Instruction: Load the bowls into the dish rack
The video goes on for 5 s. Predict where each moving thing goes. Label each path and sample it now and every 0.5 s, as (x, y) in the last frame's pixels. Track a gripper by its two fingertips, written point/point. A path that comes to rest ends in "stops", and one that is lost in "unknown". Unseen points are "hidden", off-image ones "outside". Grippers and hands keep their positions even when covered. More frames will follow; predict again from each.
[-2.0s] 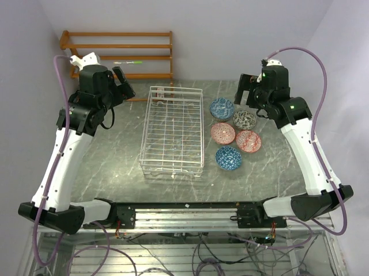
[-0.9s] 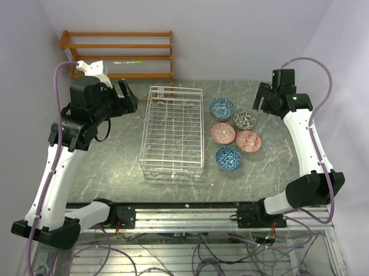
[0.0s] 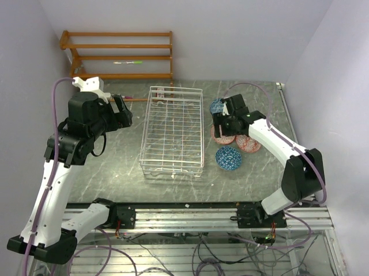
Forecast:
white dotted bowl with pink interior: (223, 133) (223, 133) (223, 133) (225, 131) (219, 112) (190, 95) (157, 109) (155, 119) (158, 122) (168, 120) (164, 118)
robot's left gripper: (109, 118)/(131, 114) (108, 119)/(130, 114) (107, 120)/(130, 115) (108, 123)/(130, 119) (108, 122)/(130, 117) (106, 118)/(128, 113) (100, 116)/(123, 111) (98, 118)/(121, 112) stops
robot's right gripper: (216, 135)/(229, 133) (209, 138)/(221, 135) (211, 139)/(218, 137) (215, 138)/(216, 137) (210, 111)/(211, 111) (178, 88)/(179, 87) (152, 107)/(153, 107) (150, 117)/(151, 118) (155, 119)/(156, 120) (165, 118)/(166, 119) (161, 113)/(161, 113)

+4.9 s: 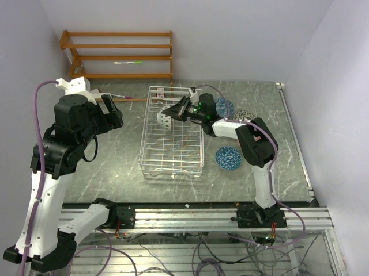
white dotted bowl with pink interior: (165, 118) (156, 121) (161, 125) (163, 133) (163, 133) (163, 142) (160, 156) stops
robot's right gripper: (163, 113)/(163, 113) (157, 114)/(157, 115) (166, 114)/(168, 119) (166, 116)/(174, 123) (166, 117)/(177, 121) (162, 128)/(174, 128) (159, 143)/(171, 142) (152, 143)/(163, 142) (165, 126)/(178, 125) (176, 151)/(189, 147) (171, 154)/(183, 149)

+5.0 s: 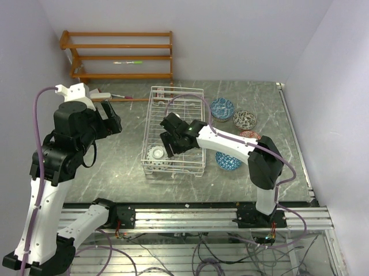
red diamond bowl with blue interior: (228, 158) (228, 158) (228, 158) (228, 158) (228, 158) (228, 155) (228, 149) (187, 113) (164, 116) (152, 122) (156, 125)
robot's left gripper: (95, 123)/(119, 118) (94, 124)/(118, 118) (94, 125)/(118, 118) (100, 123)/(123, 117) (100, 123)/(123, 117) (99, 124)/(123, 119) (99, 125)/(122, 120) (97, 122)/(121, 116) (90, 122)/(115, 116) (87, 126)/(112, 120) (87, 126)/(112, 120)
robot's right gripper: (170, 154)/(183, 149) (165, 147)/(179, 141) (212, 127)/(229, 127) (219, 156)/(235, 155) (213, 158)/(224, 157) (214, 163)/(221, 162) (218, 155)/(219, 155) (182, 108)/(183, 109) (153, 114)/(154, 115) (151, 118)/(151, 118) (156, 119)/(157, 120)

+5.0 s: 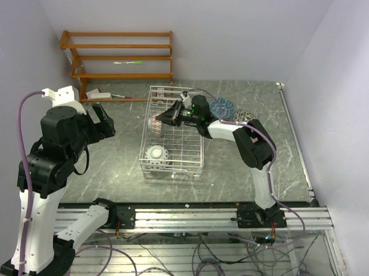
red diamond bowl with blue interior: (156, 125) (169, 122) (158, 121) (155, 121) (159, 120) (157, 122) (158, 122) (159, 122) (158, 124) (158, 127) (157, 133)
robot's left gripper: (87, 127)/(112, 120) (89, 127)/(114, 120) (90, 126)/(115, 120) (90, 126)/(115, 120) (90, 126)/(115, 120) (90, 127)/(115, 120) (92, 126)/(116, 119) (93, 126)/(118, 120) (94, 129)/(118, 123) stops
robot's right gripper: (157, 119)/(157, 120) (163, 117)/(164, 118) (157, 115)/(157, 115) (157, 115)/(157, 116) (162, 114)/(162, 115) (168, 123)/(169, 125) (172, 125)/(176, 127) (167, 102)/(176, 105) (167, 117)/(177, 118) (157, 110)/(167, 110) (157, 120)/(166, 119)

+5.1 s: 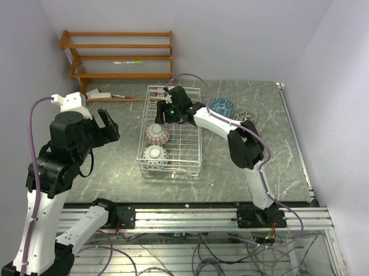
grey patterned bowl with red interior: hidden (250, 142) (250, 142) (250, 142) (250, 142) (250, 136) (226, 108) (179, 94) (162, 98) (154, 105) (154, 106)
robot's right gripper: (156, 122)/(165, 121) (158, 119)/(170, 117) (210, 107)/(226, 109) (234, 140)/(248, 142) (235, 142)/(244, 143) (241, 141)/(242, 141) (214, 100)/(215, 100) (172, 86)/(173, 86) (155, 90)/(155, 91) (154, 99)/(154, 99) (154, 101)/(155, 101)

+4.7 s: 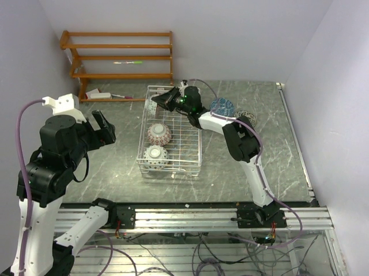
grey patterned bowl with red interior: (152, 106) (155, 106) (156, 106) (162, 108) stops
robot's right gripper: (153, 100)/(153, 100) (157, 101)/(158, 102) (162, 104)/(164, 107) (166, 112)/(170, 116) (169, 104)/(175, 109) (169, 106)/(178, 110) (167, 111)/(176, 114) (182, 87)/(195, 90) (229, 103)/(242, 106) (235, 119)/(246, 120) (233, 122)/(243, 121)

